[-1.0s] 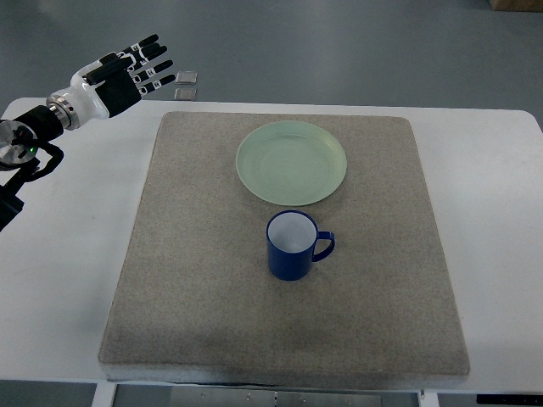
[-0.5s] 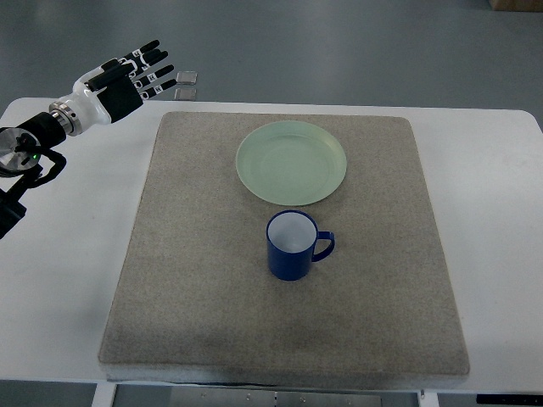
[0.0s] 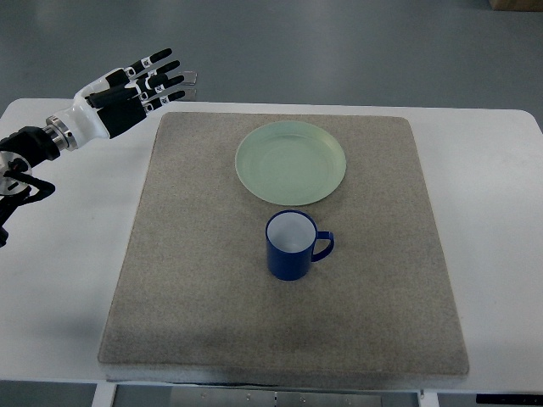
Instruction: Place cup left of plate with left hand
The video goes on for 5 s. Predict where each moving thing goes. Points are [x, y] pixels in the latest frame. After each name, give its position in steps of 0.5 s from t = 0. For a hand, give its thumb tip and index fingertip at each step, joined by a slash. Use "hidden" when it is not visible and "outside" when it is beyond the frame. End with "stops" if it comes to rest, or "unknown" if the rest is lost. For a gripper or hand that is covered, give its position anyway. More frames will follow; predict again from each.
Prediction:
blue mug with white interior: [295, 245] [295, 245] [295, 245] [295, 245] [297, 248] [298, 248] [298, 248] [254, 200] [198, 140] [171, 129] [163, 141]
black and white robot hand: [166, 78]/[171, 51] [195, 177]/[208, 117] [239, 248]/[264, 180] [263, 268]/[292, 200] [287, 278]/[316, 210] [293, 273]/[319, 212] [295, 268]/[319, 219] [253, 215]/[269, 168] [202, 151]/[208, 105] [178, 138]/[178, 96] [173, 148]/[169, 111]

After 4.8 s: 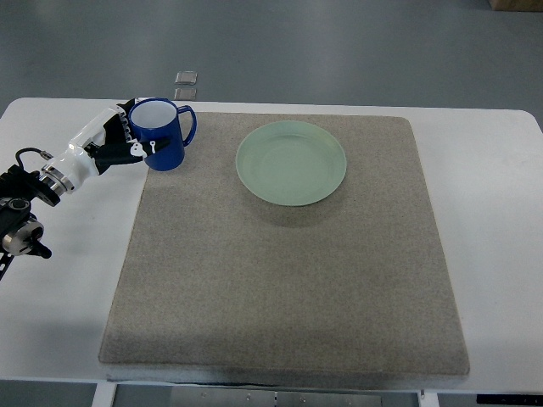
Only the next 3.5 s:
blue mug with white interior: [160, 134] [168, 150] [169, 153] [169, 155] [171, 158] stops
black and white robot hand: [170, 141]/[166, 103] [178, 158]/[173, 122] [178, 160]/[172, 125] [178, 160]/[172, 126] [175, 164]/[167, 119] [168, 163]/[156, 104] [114, 105]/[108, 60] [93, 73]/[98, 53]

